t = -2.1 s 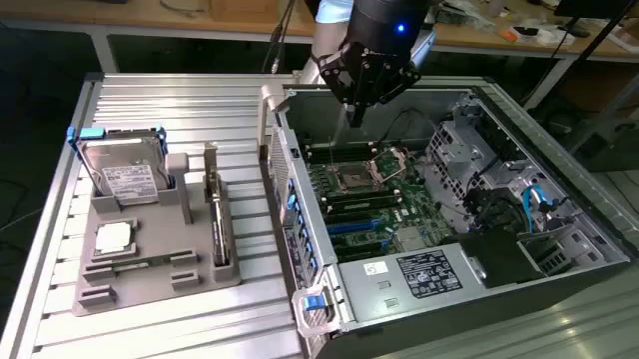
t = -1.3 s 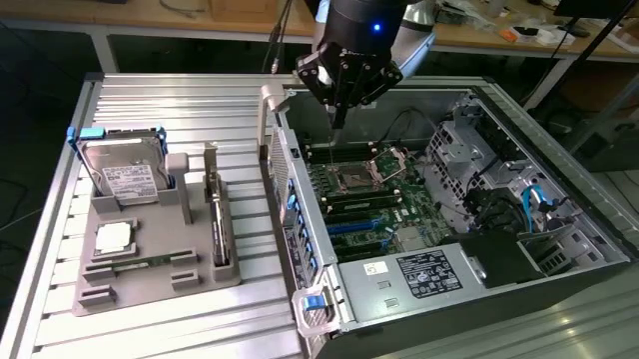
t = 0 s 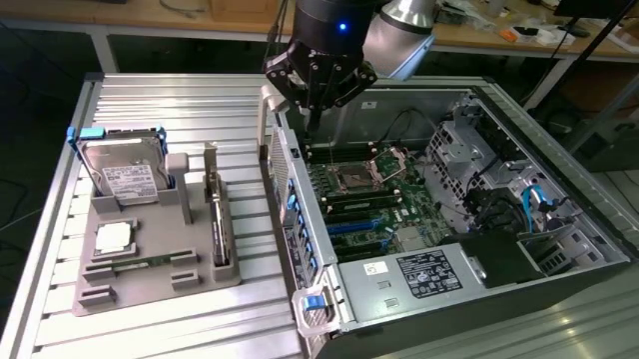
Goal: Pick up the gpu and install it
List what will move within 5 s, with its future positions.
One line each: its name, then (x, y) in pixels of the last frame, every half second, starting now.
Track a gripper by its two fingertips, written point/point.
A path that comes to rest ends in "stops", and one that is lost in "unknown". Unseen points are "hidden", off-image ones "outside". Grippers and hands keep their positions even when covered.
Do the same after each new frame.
gripper: (311, 126)/(311, 126) (302, 127)/(301, 127) (291, 129)/(291, 129) (281, 130)/(280, 130) (269, 131)/(268, 131) (256, 133)/(256, 133) (243, 134)/(242, 134) (231, 136)/(230, 136) (218, 137)/(217, 137) (206, 138)/(205, 138) (206, 139)/(205, 139)

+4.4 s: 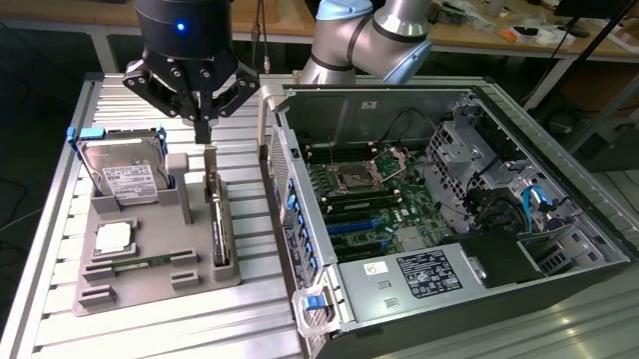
gripper: (206, 138)/(206, 138) (206, 139)/(205, 139) (206, 139)/(205, 139) (206, 139)/(205, 139) (215, 139)/(196, 139) (220, 138)/(190, 138) (220, 138)/(190, 139) (220, 141)/(190, 143) (220, 147)/(191, 149) (221, 153)/(192, 156) (221, 160)/(193, 163)

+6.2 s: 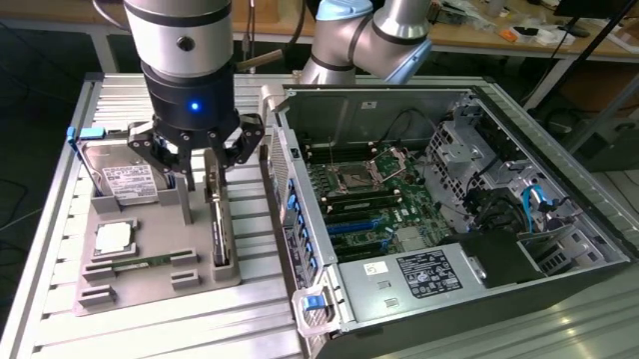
gripper: (223, 181)/(195, 185) (224, 191)/(197, 195) (226, 199)/(199, 204) (230, 204)/(204, 208) (233, 207)/(207, 212) (234, 212)/(209, 217) stops

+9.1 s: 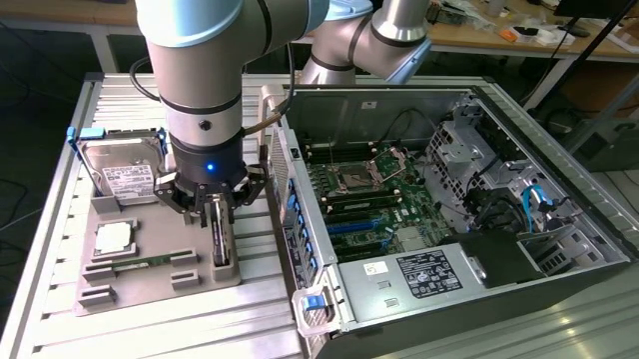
graphics card with metal bracket: (218, 219) (218, 219) (218, 219) (218, 219) (218, 219) (218, 218) (217, 215) (217, 212) (217, 209) (216, 205) (216, 200)
gripper: (232, 217)/(208, 221) (229, 218)/(211, 220) (226, 218)/(214, 220) (226, 218)/(214, 220) (226, 218)/(214, 219) (226, 216)/(214, 217) (226, 213)/(214, 215) (226, 209)/(213, 211) (225, 207)/(213, 208) (225, 203)/(212, 205) (225, 199)/(212, 200)

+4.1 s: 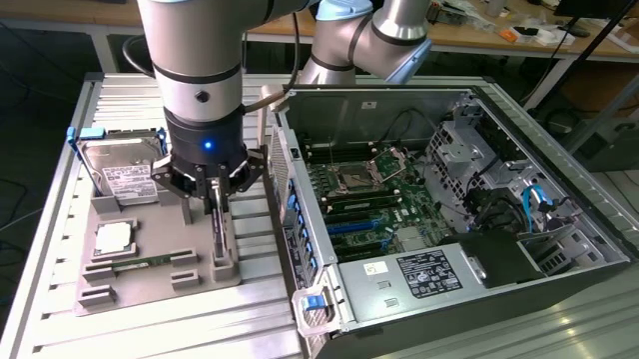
graphics card with metal bracket: (217, 208) (216, 204) (216, 199) (215, 195) (215, 190) (214, 186) (214, 182) (213, 174) (212, 166) (212, 158) (211, 150)
gripper: (225, 206)/(213, 208) (225, 202)/(212, 204) (225, 198)/(212, 199) (224, 194)/(211, 196) (224, 190)/(210, 192) (223, 185)/(210, 186) (223, 180)/(209, 182) (223, 176)/(209, 178) (222, 168)/(208, 170) (221, 158)/(206, 159) (221, 151)/(205, 152)

